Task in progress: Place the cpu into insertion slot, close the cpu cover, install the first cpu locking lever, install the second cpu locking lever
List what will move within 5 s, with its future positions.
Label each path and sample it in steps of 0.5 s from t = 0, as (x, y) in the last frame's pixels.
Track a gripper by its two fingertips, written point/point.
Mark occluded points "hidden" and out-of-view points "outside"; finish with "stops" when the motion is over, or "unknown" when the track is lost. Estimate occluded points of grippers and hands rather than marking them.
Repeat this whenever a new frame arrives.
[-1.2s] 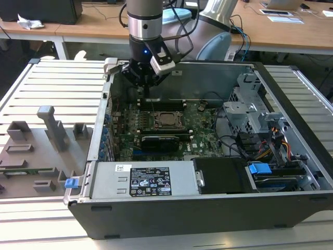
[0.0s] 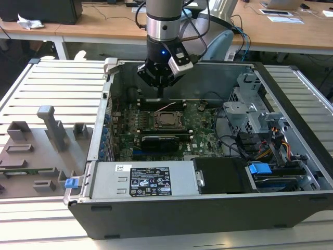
gripper: (160, 97)/(160, 97) (160, 97)/(160, 97) (160, 99)/(160, 99) (160, 100)/(160, 100) (160, 101)/(160, 101) (160, 102)/(160, 102) (160, 102)/(160, 102) (160, 103)/(159, 103) (160, 104)/(159, 104) (159, 107)/(159, 107) (160, 107)/(159, 107)

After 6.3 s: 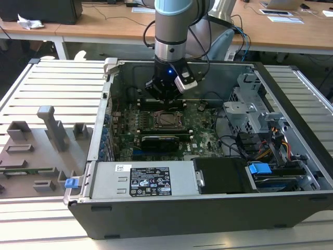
gripper: (166, 109)/(165, 109) (167, 110)/(167, 110) (169, 111)/(169, 111) (170, 112)/(170, 112) (171, 110)/(170, 110) (170, 112)/(170, 112) (171, 111)/(171, 111) (172, 113)/(171, 113) (172, 119)/(172, 119) (173, 118)/(172, 118) (173, 116)/(173, 116)

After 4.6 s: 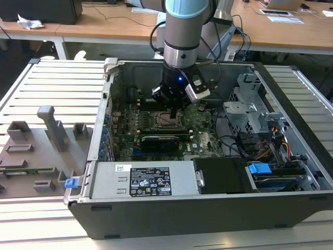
gripper: (173, 117)/(173, 117) (173, 116)/(173, 116) (173, 114)/(173, 114) (174, 112)/(173, 112) (174, 110)/(174, 110) (174, 110)/(174, 110) (174, 110)/(174, 110) (174, 111)/(174, 111) (174, 114)/(174, 114) (175, 117)/(175, 117) (175, 119)/(175, 119)

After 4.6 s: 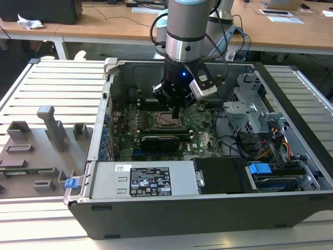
gripper: (175, 117)/(175, 117) (175, 119)/(175, 119) (176, 121)/(175, 121) (176, 122)/(175, 122) (176, 124)/(175, 124) (175, 121)/(175, 121) (174, 118)/(174, 118) (174, 119)/(174, 119) (174, 120)/(174, 120) (173, 121)/(172, 121) (171, 122)/(171, 122)

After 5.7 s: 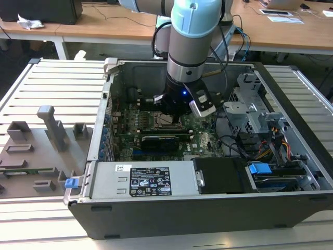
metal cpu locking lever: (170, 122) (169, 123) (168, 125) (168, 128) stops
gripper: (175, 122)/(175, 122) (173, 124)/(173, 124) (166, 127)/(166, 127) (159, 128)/(158, 128) (154, 130)/(154, 130) (152, 129)/(152, 129) (151, 128)/(151, 128) (151, 126)/(151, 126) (152, 124)/(152, 124) (154, 124)/(154, 124) (161, 123)/(160, 123)

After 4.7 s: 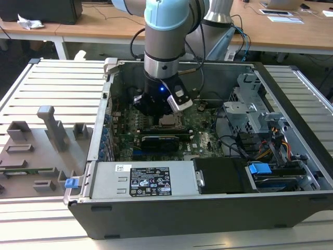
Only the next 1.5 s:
gripper: (156, 124)/(156, 124) (165, 123)/(164, 123) (169, 122)/(169, 122) (170, 117)/(170, 117)

